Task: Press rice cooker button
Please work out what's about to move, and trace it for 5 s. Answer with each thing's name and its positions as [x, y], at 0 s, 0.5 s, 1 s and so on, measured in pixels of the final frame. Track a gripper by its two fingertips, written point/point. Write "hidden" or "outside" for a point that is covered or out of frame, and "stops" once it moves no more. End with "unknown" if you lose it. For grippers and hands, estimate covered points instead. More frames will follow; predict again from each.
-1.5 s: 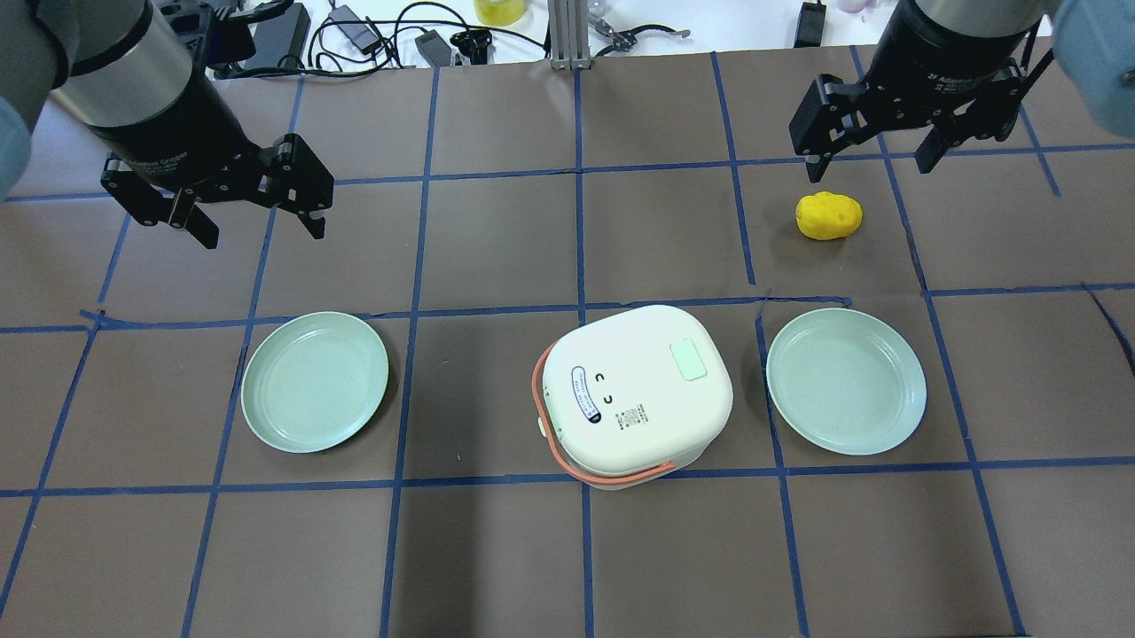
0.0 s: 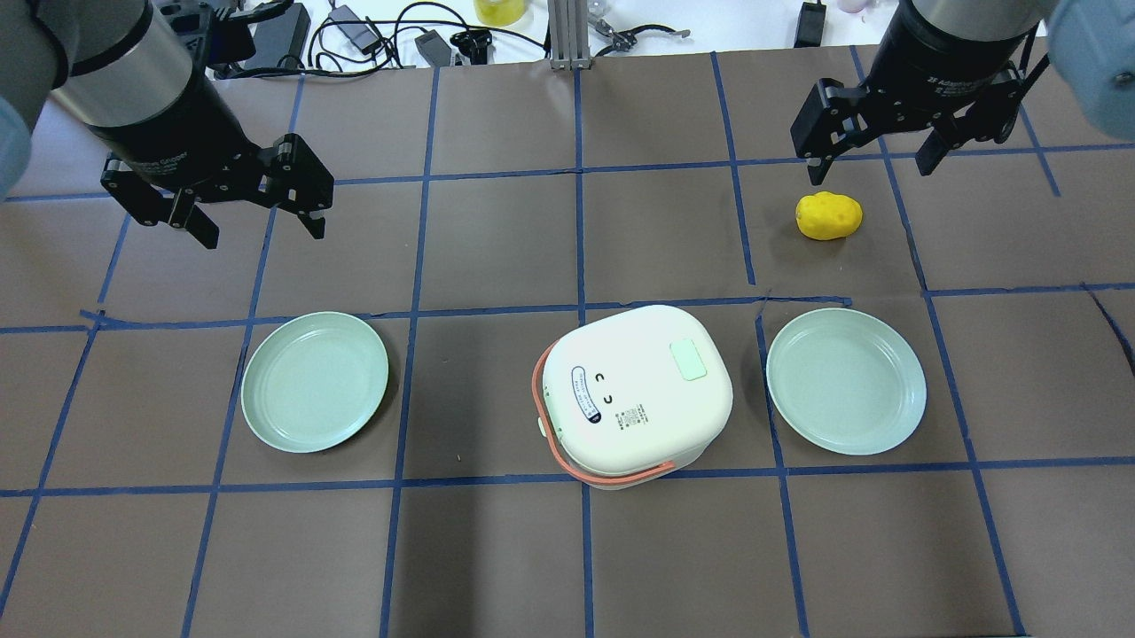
white rice cooker lid: [637, 390] [637, 390] [637, 390] [637, 390] [637, 390] [637, 390] [637, 390] [637, 390] [636, 390] [587, 380] [569, 378]
robot's right gripper: [818, 175]/[919, 166] [819, 179]/[919, 170] [812, 179]/[911, 171] [809, 212]/[855, 210] [767, 271]/[767, 271] [711, 327]/[711, 327] [699, 355]/[699, 355] [695, 363]/[695, 363] [692, 347]/[692, 347] [686, 259]/[689, 259] [703, 200]/[777, 192]

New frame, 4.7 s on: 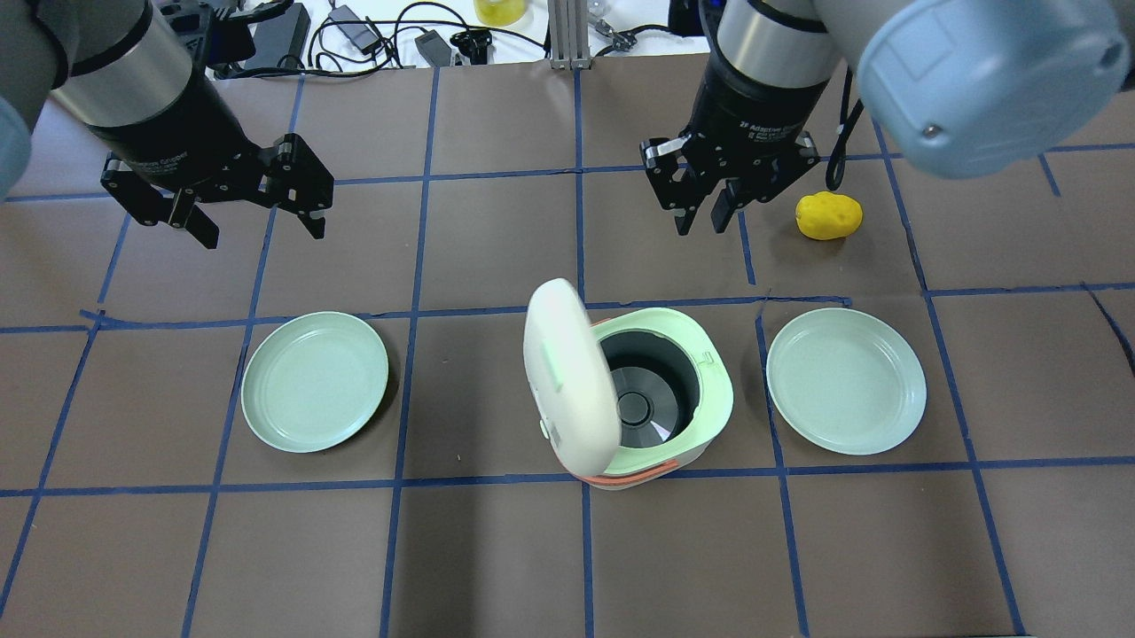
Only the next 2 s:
robot's right gripper: [685, 229]/[712, 227] [716, 187]/[813, 177] [804, 157]/[904, 153] [818, 158]/[918, 155] [818, 158]/[918, 155]

